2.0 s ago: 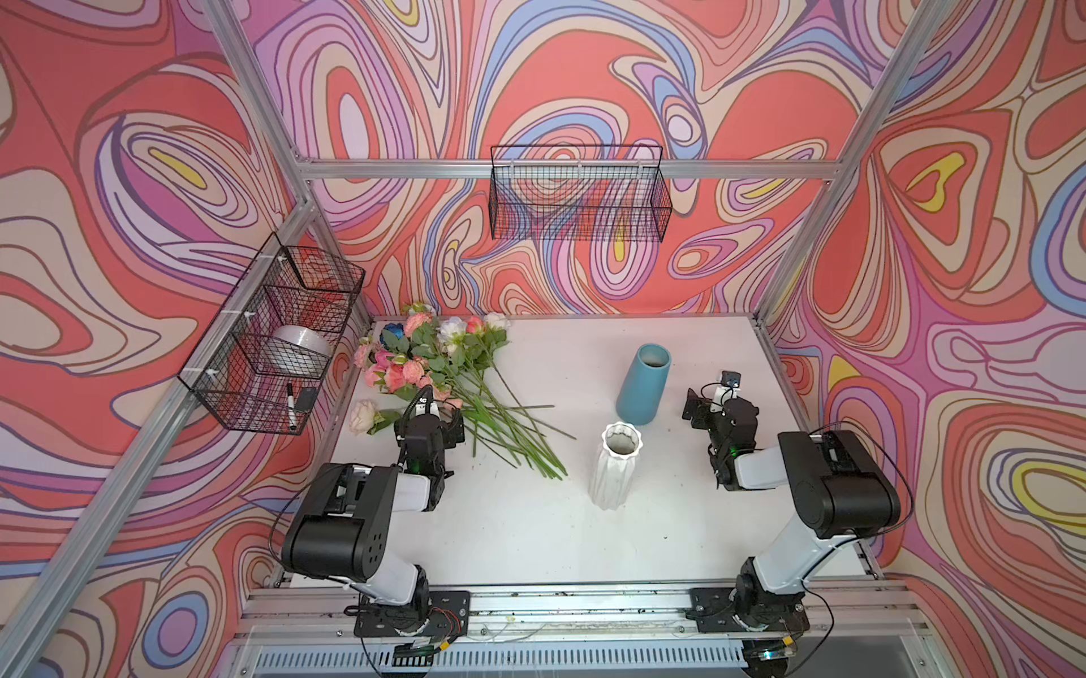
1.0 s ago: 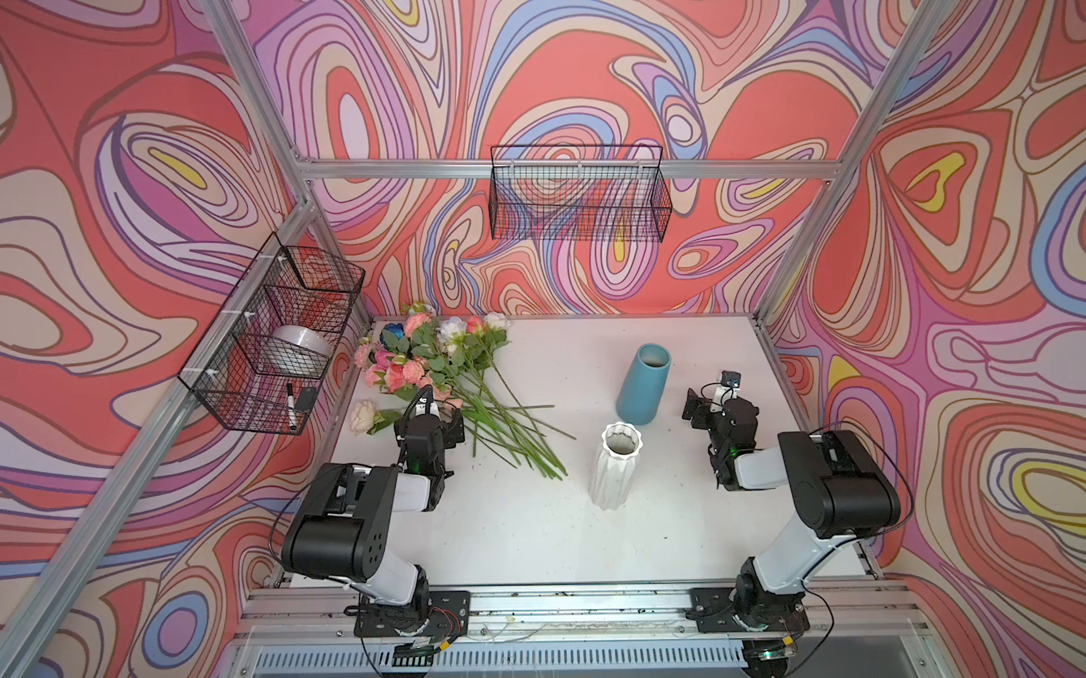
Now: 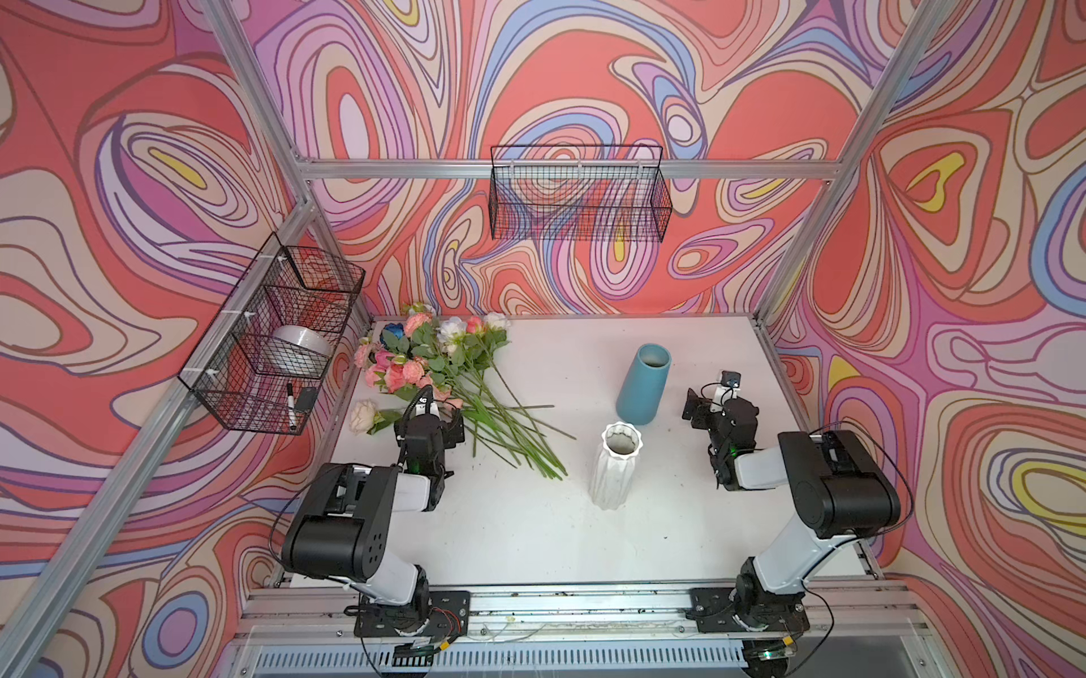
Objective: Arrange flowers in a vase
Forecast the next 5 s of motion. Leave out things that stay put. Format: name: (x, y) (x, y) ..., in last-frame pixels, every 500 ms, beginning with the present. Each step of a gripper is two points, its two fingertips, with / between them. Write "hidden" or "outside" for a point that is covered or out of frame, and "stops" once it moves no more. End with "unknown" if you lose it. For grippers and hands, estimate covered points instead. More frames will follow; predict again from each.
white ribbed vase: (616, 464) (616, 464) (616, 464) (616, 464) (616, 464) (616, 464) (583, 466) stops
robot's left gripper: (410, 414)/(452, 410) (406, 404)/(449, 399) (379, 363)/(421, 343) (405, 378)/(429, 353) (459, 392)/(480, 377) (461, 411)/(482, 395) (461, 416)/(481, 402) (488, 378)/(503, 369) (477, 382)/(490, 374) stops
robot's right gripper: (689, 391)/(727, 395) (698, 382)/(737, 389) (728, 341)/(763, 366) (703, 375)/(728, 399) (662, 457)/(683, 471) (632, 487)/(651, 495) (597, 488)/(616, 491) (612, 475)/(632, 479) (623, 476)/(644, 479) stops

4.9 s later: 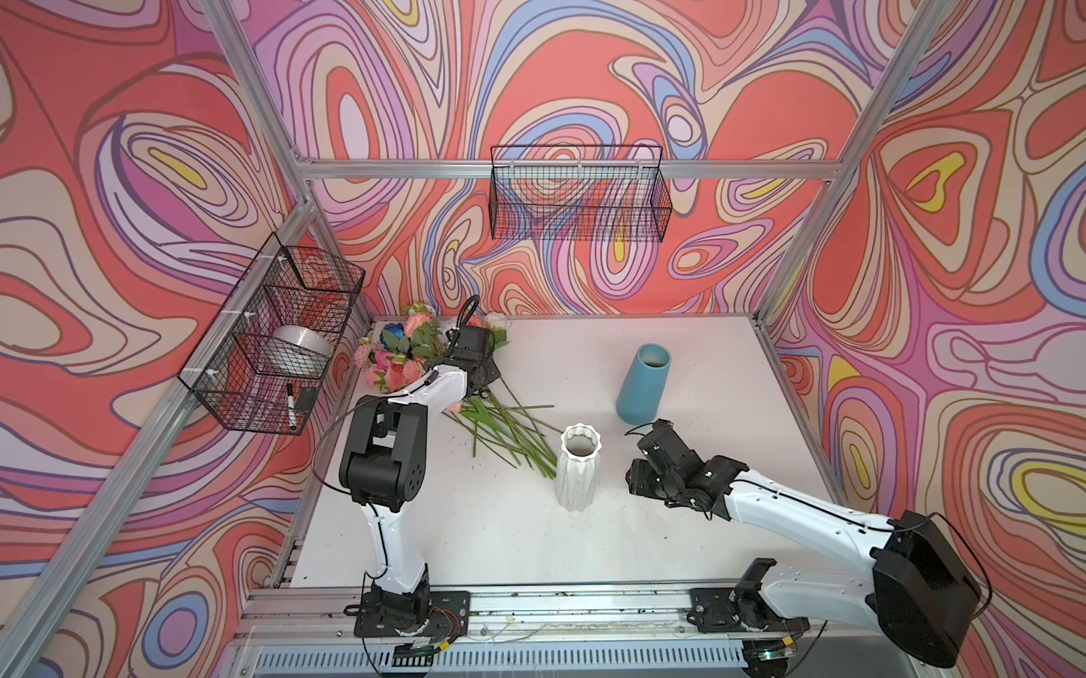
bluish white rose: (494, 392) (494, 388) (487, 311) (510, 277) (568, 275) (607, 283) (605, 317) (579, 376) stops
robot's left gripper: (477, 374)/(485, 371) (482, 367)/(483, 366) (479, 289)/(480, 288) (509, 243)/(510, 243) (530, 256)/(542, 255) (477, 350)/(505, 344) (464, 396)/(497, 382) (453, 404)/(482, 387) (486, 377)/(500, 366) (492, 373)/(507, 364) (503, 382)/(509, 378)
robot's right gripper: (627, 477)/(648, 480) (627, 466)/(652, 470) (618, 385)/(654, 383) (534, 374)/(553, 359) (533, 371)/(533, 370) (585, 355)/(585, 354) (572, 404)/(573, 403) (588, 421)/(607, 408) (614, 419)/(633, 411) (620, 419)/(640, 413) (622, 420)/(643, 414)

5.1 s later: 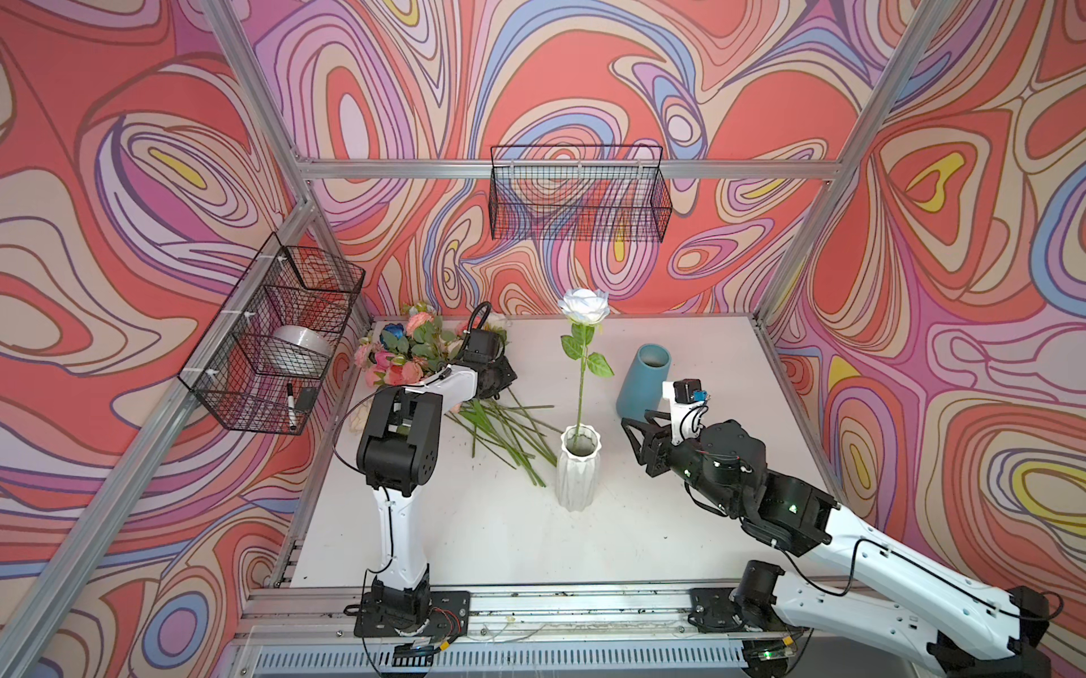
coral pink rose: (509, 376) (497, 344) (469, 296) (439, 295) (483, 321) (506, 325) (613, 303) (646, 295) (609, 345) (608, 369) (608, 376)
robot's left gripper: (505, 378)/(509, 377) (506, 338)/(508, 337) (467, 276)/(468, 276) (438, 312)/(440, 313) (503, 361)/(503, 362) (513, 357)/(512, 367) (472, 346)/(491, 374) (450, 369)/(483, 378) (458, 386)/(489, 385) (460, 403)/(487, 390) (467, 414)/(478, 405)
robot's right gripper: (623, 421)/(643, 414) (623, 422)/(644, 415) (631, 414)/(653, 407) (591, 409)/(611, 393) (515, 450)/(526, 419) (494, 433)/(494, 432) (572, 395)/(572, 395) (586, 369)/(586, 369) (577, 417)/(588, 410) (592, 425)/(612, 415) (604, 424)/(622, 416)

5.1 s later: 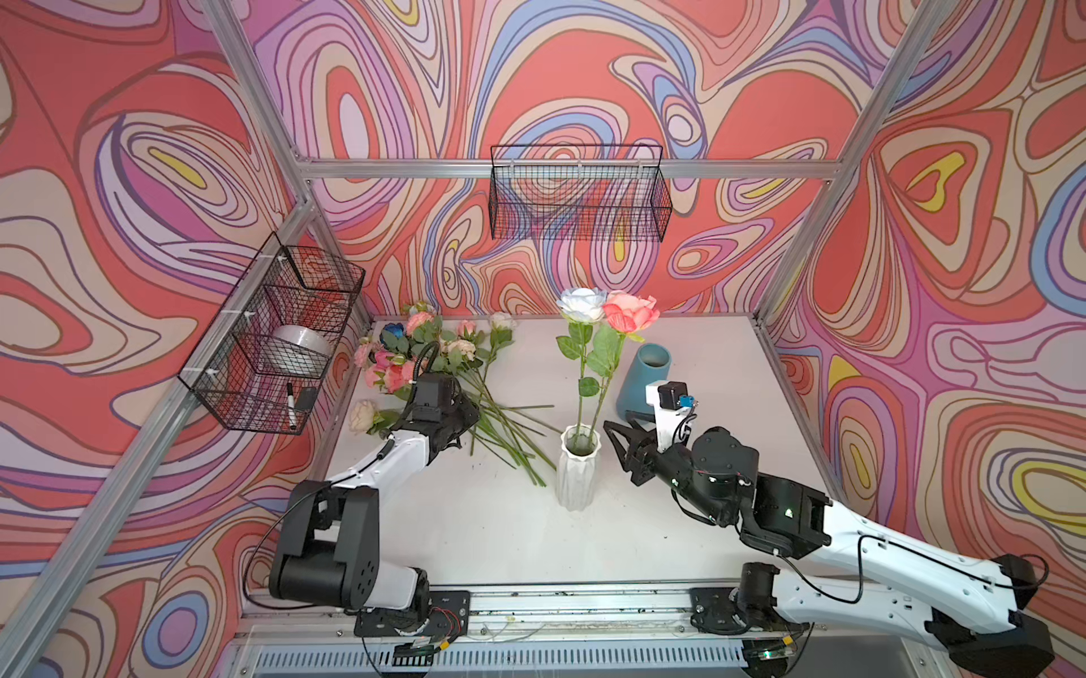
peach multi-bloom peony stem: (458, 395) (459, 394) (462, 388) (436, 342) (419, 237) (450, 212) (507, 220) (605, 223) (671, 265) (611, 352) (639, 406)
robot's left gripper: (466, 415)/(477, 406) (469, 413)/(476, 406) (472, 406)/(473, 405) (456, 376)/(457, 375) (451, 339)/(452, 339) (483, 349)/(483, 349) (513, 363)/(512, 364) (507, 356)/(510, 384) (486, 381)/(507, 393) (486, 384)/(508, 393) (487, 394)/(510, 397)
robot's right gripper: (605, 424)/(624, 415) (607, 424)/(626, 415) (609, 425)/(628, 417) (611, 426)/(631, 417) (601, 418)/(624, 399) (498, 457)/(518, 420) (490, 418)/(496, 409) (543, 402)/(543, 402) (565, 386)/(565, 385) (571, 413)/(580, 408) (573, 432)/(607, 415)

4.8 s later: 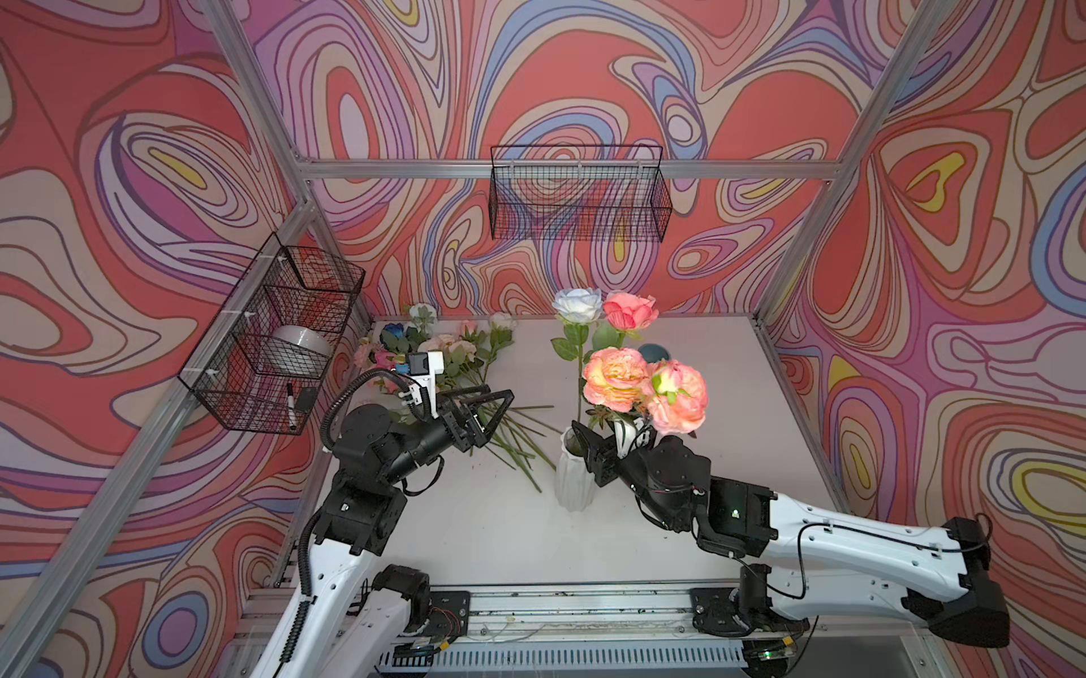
pale blush rose: (487, 398) (487, 398) (487, 398) (487, 398) (487, 398) (487, 398) (487, 398) (487, 398) (486, 395) (474, 361) (452, 292)
robot's left gripper: (489, 388)/(511, 394) (483, 398)/(509, 393) (481, 405)/(508, 396) (468, 421)/(487, 405) (474, 393)/(485, 383) (475, 392)/(484, 383) (479, 377)/(479, 376) (475, 387)/(484, 378) (480, 381)/(484, 378) (477, 349)/(478, 348) (444, 281)/(445, 280)
robot's right gripper: (573, 422)/(598, 410) (583, 450)/(621, 429) (601, 480)/(640, 460) (638, 455)/(671, 452) (647, 448)/(670, 449) (651, 447)/(674, 448) (655, 445)/(676, 446) stops

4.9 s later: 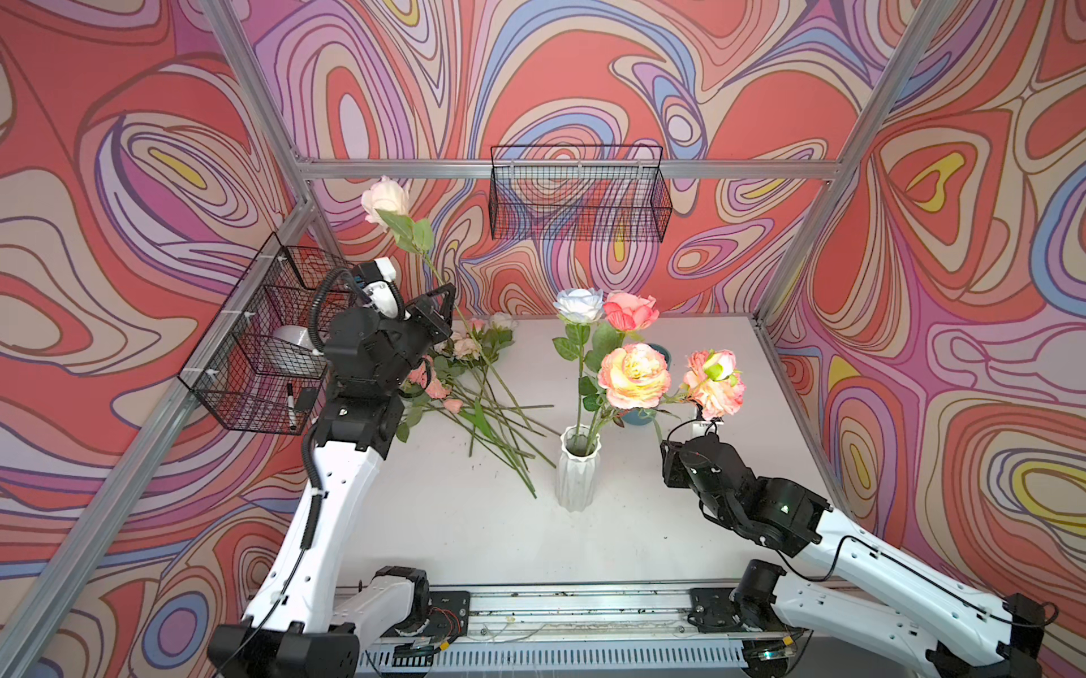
pale blush rose: (446, 295) (474, 282) (503, 275) (540, 307) (551, 365) (556, 375) stops
robot's left gripper: (451, 288)/(453, 288) (444, 273)/(445, 273) (507, 270)/(508, 270) (556, 310)/(557, 310) (544, 374)/(565, 380) (476, 394)/(509, 396) (463, 411)/(483, 395) (461, 398)/(474, 382) (466, 383)/(471, 376) (468, 388)/(471, 383) (472, 387)/(478, 377)
robot's right gripper: (662, 443)/(684, 444) (658, 436)/(679, 437) (661, 436)/(682, 437) (663, 435)/(684, 436) (662, 434)/(686, 435) (646, 433)/(681, 434) (649, 421)/(669, 426) stops

